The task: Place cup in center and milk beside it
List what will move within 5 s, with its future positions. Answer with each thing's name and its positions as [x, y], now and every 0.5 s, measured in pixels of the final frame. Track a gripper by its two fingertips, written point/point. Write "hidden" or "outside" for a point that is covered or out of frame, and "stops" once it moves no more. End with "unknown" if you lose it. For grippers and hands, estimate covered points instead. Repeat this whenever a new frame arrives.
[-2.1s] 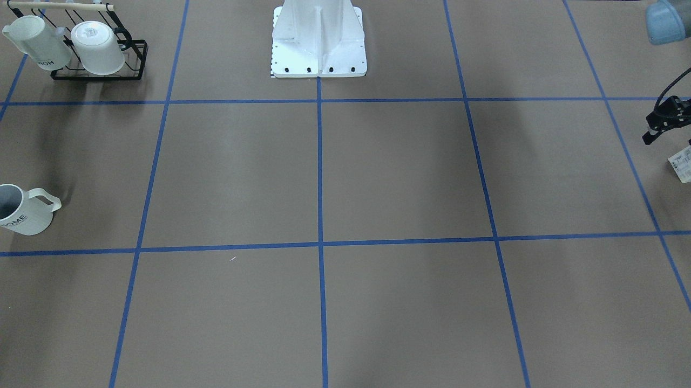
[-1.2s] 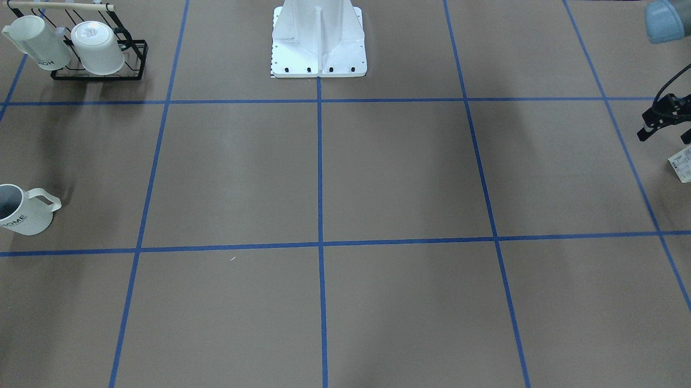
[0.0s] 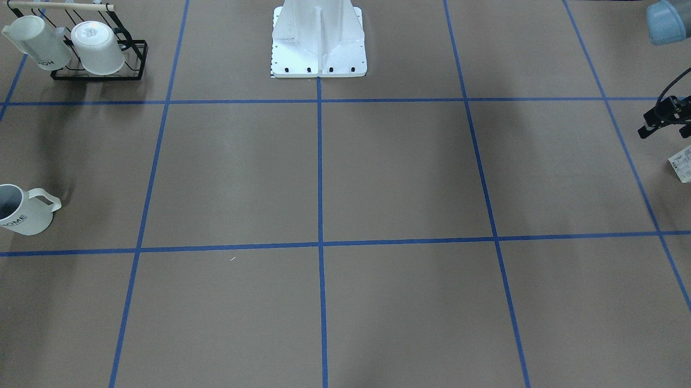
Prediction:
white mug with dark lettering: [24, 209] [24, 209] [24, 209] [24, 209] [25, 209] [35, 209] [130, 204] [204, 203] [250, 205] [295, 208] [323, 209]
robot's right gripper: outside [2, 190]/outside [3, 206]/outside [5, 208]/outside [11, 209]/outside [1, 209]/outside [67, 207]/[64, 207] [220, 201]/[218, 201] [290, 209]/[288, 209] [306, 206]/[304, 206] [322, 206]/[291, 211]

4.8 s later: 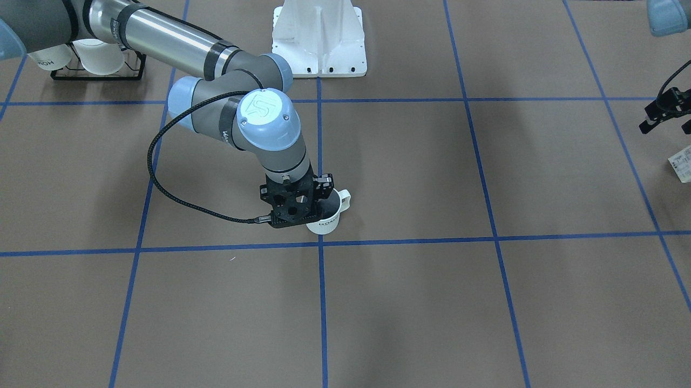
robot's left gripper: [684, 131]/[644, 130] outside/[678, 126] outside outside outside outside outside outside outside outside outside
robot's right gripper: [313, 206]/[298, 209] [321, 209]/[278, 217] [258, 213]/[214, 219] [237, 211]/[193, 217] [234, 207]/[190, 213] [235, 206]/[191, 212] [235, 206]/[192, 211] [235, 204]/[192, 210] [237, 202]/[194, 208] stops

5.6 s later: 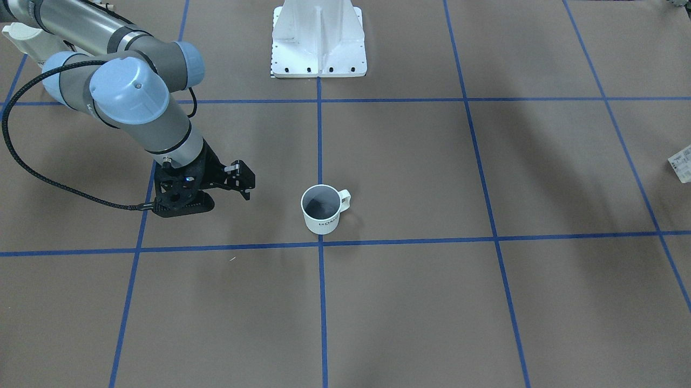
blue and white milk carton: [686, 163] [685, 166] [625, 183] [558, 202] [488, 210] [416, 212] [360, 217] [360, 229] stops
robot's left gripper: outside outside outside [624, 192]/[600, 193] [469, 199]/[444, 201] [402, 202]/[376, 206] [380, 206]/[354, 209] [379, 219]/[354, 222] [385, 217]/[346, 221] [416, 210]/[370, 213] [539, 181]/[494, 178]
robot's right gripper: [247, 198]/[204, 204] [242, 195]/[199, 202] [211, 189]/[168, 195] [165, 180]/[121, 184] [145, 180]/[101, 183] [134, 181]/[90, 184] [131, 181]/[87, 183] [130, 181]/[86, 183] [130, 181]/[85, 183] [124, 183]/[79, 185] [90, 184]/[42, 187]

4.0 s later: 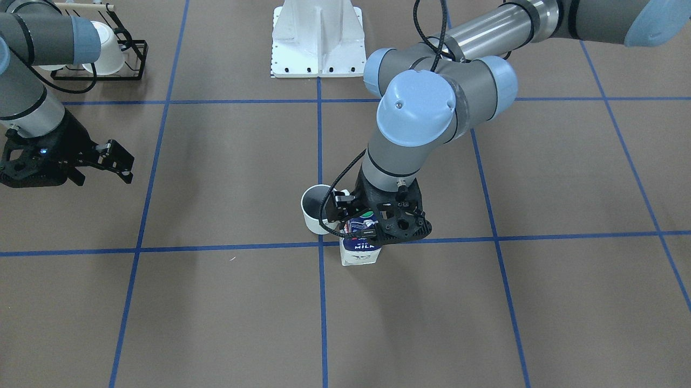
robot's left gripper: [385, 217]/[347, 221] [413, 210]/[367, 214] [533, 182]/[488, 180] [654, 155]/[606, 148] [666, 146]/[623, 139] [659, 145]/[618, 136] stops
robot's right gripper: [130, 181]/[85, 183] [124, 183]/[79, 185] [91, 184]/[44, 187] [32, 185]/outside [7, 171]/outside [9, 163]/outside [13, 162]/outside stops

